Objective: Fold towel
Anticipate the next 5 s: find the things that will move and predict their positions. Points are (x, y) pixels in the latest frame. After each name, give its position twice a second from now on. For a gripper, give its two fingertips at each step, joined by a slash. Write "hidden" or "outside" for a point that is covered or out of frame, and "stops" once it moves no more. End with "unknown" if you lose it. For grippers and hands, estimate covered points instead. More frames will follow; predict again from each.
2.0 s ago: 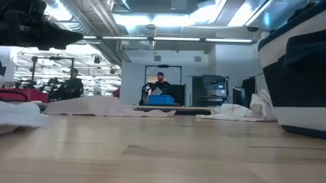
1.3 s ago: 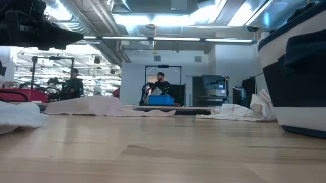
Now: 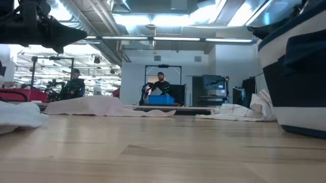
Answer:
white towel with orange checks: (243, 110) (243, 110) (243, 110) (227, 107) (211, 104) (167, 91) (145, 102) (151, 111) stops
navy and white striped basket: (306, 79) (306, 79) (306, 79) (306, 79) (306, 79) (306, 79) (306, 79) (306, 79) (305, 77) (304, 75) (292, 70)
pale pink cloth: (100, 107) (100, 107) (100, 107) (100, 107) (100, 107) (94, 107) (88, 106) stops
robot's left gripper: (85, 34)/(85, 34) (88, 41)/(88, 41) (88, 44)/(88, 44) (89, 49)/(89, 49) (89, 34)/(89, 34) (84, 2)/(84, 2) (92, 11)/(92, 11) (94, 18)/(94, 18) (94, 21)/(94, 21) stops
robot's right gripper: (252, 26)/(251, 28) (216, 26)/(217, 27) (208, 88)/(208, 88) (213, 115)/(214, 113) (186, 95)/(186, 95) outside (98, 26)/(100, 27) outside/(202, 10) (281, 7)/(269, 16) (314, 56)/(299, 58) (304, 41)/(303, 41)

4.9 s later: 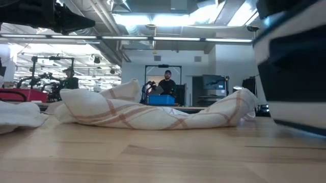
white towel with orange checks: (153, 112) (151, 110) (153, 110) (158, 110) (159, 110) (158, 111) (158, 111) (158, 111) (158, 110) (158, 83) (168, 83)
navy and white striped basket: (303, 73) (249, 61) (234, 66) (246, 80) (246, 87) (243, 95) stops
robot's left gripper: (94, 23)/(94, 23) (94, 25)/(94, 25) (94, 25)/(94, 25) (94, 25)/(94, 25) (94, 26)/(94, 26) (94, 28)/(94, 28) (94, 26)/(94, 26) (111, 41)/(108, 37) (115, 42)/(109, 37) (123, 31)/(120, 29) (129, 35)/(128, 34)
robot's right gripper: (310, 57)/(308, 57) (244, 12)/(244, 13) (244, 31)/(244, 31) (247, 49)/(247, 49) (242, 62)/(244, 60) (238, 50)/(243, 46) (185, 35)/(184, 41) (172, 91)/(167, 83) (162, 84)/(162, 84) outside outside

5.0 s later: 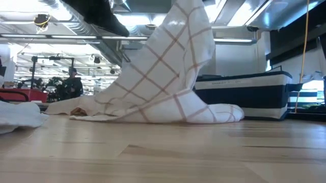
white towel with orange checks: (168, 83) (164, 87) (161, 87) (159, 83) (156, 79) (153, 78) (158, 78) (171, 76) (187, 107) (173, 109) (171, 110)
navy and white striped basket: (242, 96) (242, 96) (242, 96) (242, 96) (242, 96) (242, 96) (245, 96) (250, 96) (259, 93) stops
robot's left gripper: (129, 35)/(128, 34) (165, 7)/(165, 3) (169, 11)/(171, 4) (170, 6)/(170, 6) outside outside outside outside outside (132, 54)/(132, 51) (124, 102)/(121, 101)
robot's right gripper: outside outside outside outside (207, 15)/(204, 21) (188, 79)/(184, 73) (193, 95)/(191, 94) (255, 66)/(253, 65) (251, 67)/(250, 67) (209, 68)/(209, 68) (202, 83)/(201, 82)

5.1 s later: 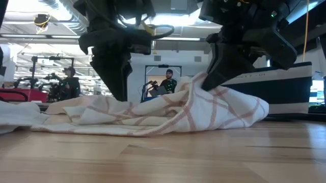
white towel with orange checks: (171, 110) (170, 110) (161, 101) (150, 95) (140, 99) (138, 100) (138, 100) (138, 101) (138, 101) (138, 101) (140, 101)
robot's left gripper: (123, 102)/(120, 100) (130, 115)/(126, 114) (136, 72)/(136, 72) (112, 42)/(112, 42) (104, 42)/(105, 42) stops
robot's right gripper: (201, 82)/(201, 82) (199, 80)/(198, 80) (198, 80)/(197, 79) (200, 81)/(198, 80) (256, 92)/(243, 92) (190, 76)/(189, 74) (188, 106)/(188, 105) (194, 108)/(193, 108) (217, 96)/(217, 96) (194, 89)/(193, 89) (197, 114)/(194, 114)

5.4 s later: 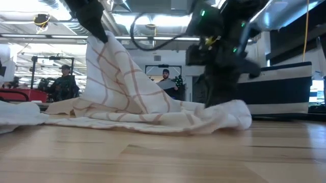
white towel with orange checks: (142, 102) (156, 106) (170, 111) (179, 116) (186, 120) (187, 118) (186, 116) (184, 113) (184, 112) (182, 110) (176, 103)
robot's left gripper: (106, 42)/(106, 42) (104, 43)/(104, 43) (102, 47)/(104, 47) (112, 47)/(112, 44) (113, 56)/(115, 53) (121, 53)/(122, 50) (151, 65)/(150, 66) (154, 73)/(149, 76) (155, 82)/(151, 86) (151, 59)/(151, 59) outside
robot's right gripper: (207, 108)/(207, 108) (325, 101)/(323, 101) (276, 74)/(261, 75) (191, 96)/(194, 95) (196, 115)/(198, 114) (183, 94)/(183, 94) (174, 72)/(174, 72) (175, 72)/(175, 72) (171, 68)/(171, 68) (172, 68)/(172, 68) (225, 34)/(222, 37)

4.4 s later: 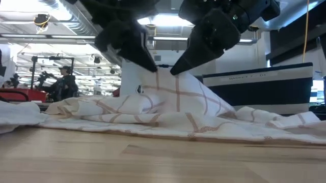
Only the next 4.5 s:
white towel with orange checks: (183, 112) (177, 104) (171, 97) (168, 96) (170, 104) (177, 108) (185, 112) (193, 115) stops
robot's left gripper: (154, 69)/(154, 69) outside outside outside outside outside outside (111, 37)/(110, 38) (91, 93)/(93, 95) (83, 109)/(88, 107)
robot's right gripper: (170, 68)/(170, 68) (220, 32)/(216, 36) (214, 42)/(212, 44) (210, 15)/(208, 20) outside outside/(165, 0) (173, 19)/(173, 19) (242, 69)/(242, 69) (226, 69)/(226, 69) (226, 69)/(226, 69)

